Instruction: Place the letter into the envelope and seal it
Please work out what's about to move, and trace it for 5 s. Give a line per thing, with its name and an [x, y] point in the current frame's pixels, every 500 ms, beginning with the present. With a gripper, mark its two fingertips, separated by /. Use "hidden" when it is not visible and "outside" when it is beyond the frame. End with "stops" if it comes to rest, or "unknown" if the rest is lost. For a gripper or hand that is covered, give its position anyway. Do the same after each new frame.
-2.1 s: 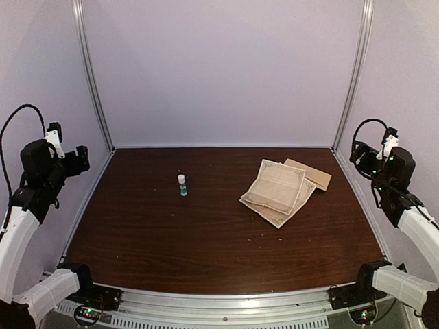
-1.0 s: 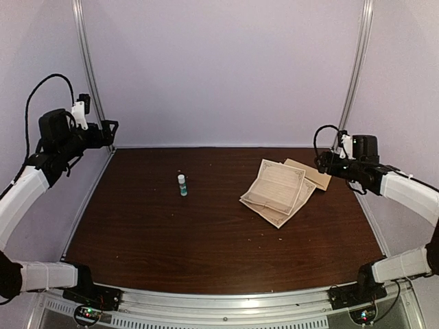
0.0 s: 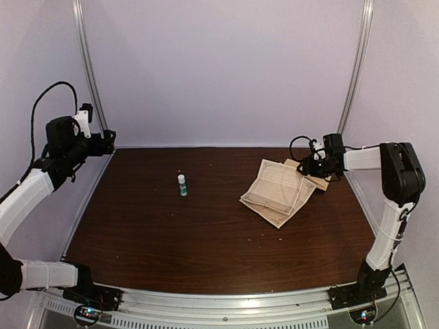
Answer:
tri-fold letter: [276, 186] [275, 186] [273, 185] [266, 175] [245, 162] [228, 165] [227, 170] [225, 172] [221, 176] [227, 189] [228, 203]
robot's left gripper: [91, 135]/[115, 134] [91, 135]/[115, 135] [91, 136]/[115, 135] [101, 130]/[123, 132] [162, 123]/[175, 139] [187, 138]/[192, 156] [196, 154]/[195, 159] [195, 157]/[195, 157] [193, 157]/[193, 157] [197, 164]/[197, 164] [208, 187]/[208, 187]
robot's right gripper: [298, 169]/[309, 171] [296, 170]/[301, 171] [298, 165]/[298, 165] [275, 151]/[275, 151] [261, 126]/[261, 126] [265, 125]/[265, 125] [263, 130]/[263, 130] [262, 135]/[262, 135] [267, 142]/[273, 135] [259, 152]/[270, 142] [241, 192]/[246, 181]

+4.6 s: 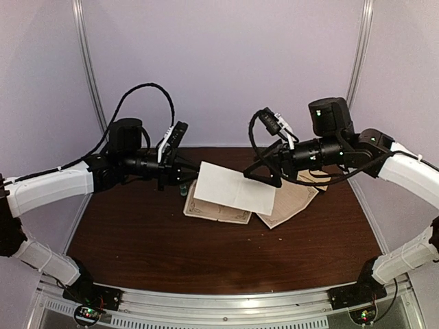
tri-fold letter: [228, 193] [228, 207] [228, 220] [228, 222] [225, 223] [219, 223] [217, 223] [215, 217] [213, 203] [215, 206] [216, 209]
robot's left gripper: [205, 173]/[205, 173] [207, 189]/[207, 189] [207, 192]/[207, 193] [209, 185]/[205, 195] [196, 153]/[189, 177] [207, 180]/[204, 187] [206, 184]/[206, 185] [205, 181]/[205, 181] [202, 178]/[202, 178] stops
robot's right gripper: [245, 173]/[255, 160] [241, 210]/[244, 201] [237, 209]/[238, 205] [234, 208]/[234, 208] [232, 205]/[232, 205] [228, 203]/[228, 203] [225, 203]/[227, 199] [238, 201]/[238, 201] [242, 210]/[247, 203] [233, 190]/[241, 179] [238, 208]/[242, 203]

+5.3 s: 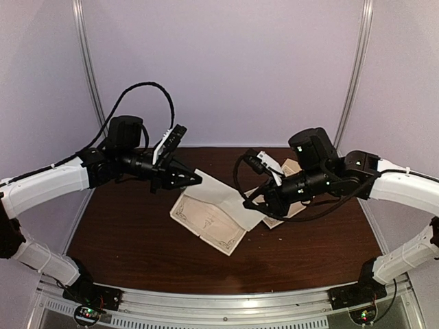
tri-fold letter: [217, 212] [215, 211] [214, 208] [217, 210] [218, 200] [219, 179] [219, 167] [224, 170] [222, 169] [219, 168] [221, 171]
robot's left gripper: [201, 180]/[201, 180] [199, 178]/[199, 178] [199, 178]/[199, 178] [199, 178]/[199, 178] [166, 128]/[175, 144] [162, 158]/[173, 163] [206, 165]/[208, 183] [212, 159]/[211, 175] [211, 163]/[210, 169] [204, 163]/[204, 163] [207, 165]/[207, 165]
robot's right gripper: [245, 205]/[245, 205] [253, 209]/[253, 209] [238, 208]/[246, 198] [223, 198]/[223, 198] [236, 183]/[236, 183] [251, 147]/[251, 147] [237, 159]/[237, 159] [226, 167]/[226, 167] [226, 167]/[226, 167] [230, 164]/[230, 159] [248, 164]/[250, 149]

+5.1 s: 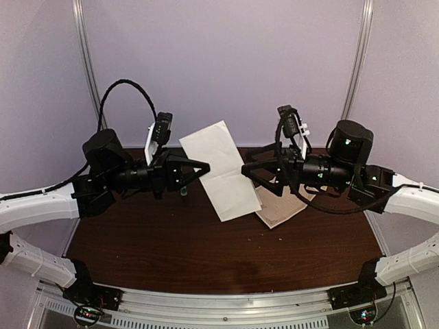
tri-fold letter: [222, 172] [223, 171] [224, 168] [201, 156] [174, 143] [153, 133] [153, 134] stops
tan ornate stationery sheet: [279, 197] [279, 197] [279, 197] [279, 197] [279, 197] [279, 197] [274, 199] [262, 202] stops
brown envelope: [305, 174] [305, 174] [305, 174] [305, 174] [305, 174] [305, 174] [305, 174] [305, 174] [305, 174] [306, 174] [313, 177]
robot's left gripper: [209, 167]/[209, 167] [214, 167]/[212, 176] [213, 168]/[213, 168] [170, 132]/[170, 132] [149, 134]/[149, 134] [146, 134]/[146, 134] [146, 135]/[146, 135] [148, 137]/[148, 137] stops
robot's right gripper: [242, 170]/[245, 157] [235, 167]/[235, 167] [235, 163]/[236, 160] [272, 148]/[295, 146] [311, 174]/[329, 178] [310, 179]/[328, 181] [306, 183]/[322, 185] [294, 188]/[311, 186] [296, 181]/[313, 177] [293, 184]/[306, 179] [302, 177]/[302, 177]

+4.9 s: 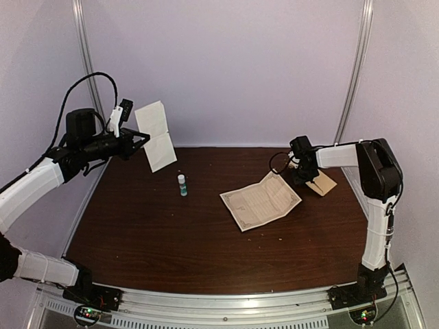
tri-fold letter: [156, 136] [155, 136] [154, 136] [154, 137] [156, 138] [157, 139] [166, 147] [180, 158] [193, 170] [204, 175] [220, 187]
tan ornate stationery sheet: [261, 202] [259, 201] [256, 201] [254, 200] [253, 196] [253, 193] [253, 191] [254, 190] [255, 188] stops
brown envelope: [313, 177] [307, 199] [299, 223] [290, 243] [280, 245] [271, 247] [266, 248] [264, 248] stops
robot's left gripper: [149, 138]/[149, 138] [149, 138]/[149, 138] [147, 138]/[147, 138] [147, 138]/[147, 138] [146, 137]/[146, 137] [147, 138]/[147, 138] [171, 158]/[171, 158] [191, 178]/[191, 178] [191, 177]/[191, 177] [192, 173]/[192, 173] [212, 184]/[212, 184]
robot's right gripper: [302, 178]/[302, 178] [313, 169]/[313, 169] [304, 193]/[304, 193] [278, 227]/[278, 227] [245, 231]/[255, 232] [243, 218]/[264, 221] [275, 230]/[294, 233] [273, 238]/[291, 241] [268, 239]/[283, 242] [260, 233]/[277, 236] [253, 163]/[259, 162]

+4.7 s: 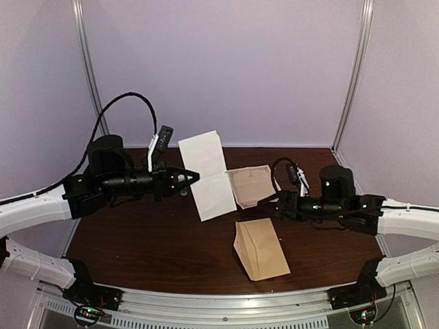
tri-fold letter: [208, 176] [228, 195] [236, 191] [237, 185] [235, 177] [235, 207] [239, 205] [232, 173] [232, 170] [237, 198] [239, 217]
robot's left gripper: [198, 176]/[199, 176] [218, 195]/[218, 195] [220, 193]/[221, 203] [221, 198]/[221, 202] [214, 202]/[214, 202] [208, 226]/[208, 226] [208, 215]/[210, 228] [199, 182]/[204, 196] [201, 179]/[201, 180] [205, 198]/[205, 198] [211, 219]/[211, 219]
robot's right gripper: [258, 205]/[272, 209] [243, 168]/[245, 163] [239, 171]/[239, 171] [254, 147]/[254, 147] [257, 154]/[264, 148] [244, 177]/[257, 162] [247, 187]/[247, 187] [257, 155]/[257, 155] [260, 153]/[262, 149] [263, 149]/[275, 140] [239, 210]/[243, 199]

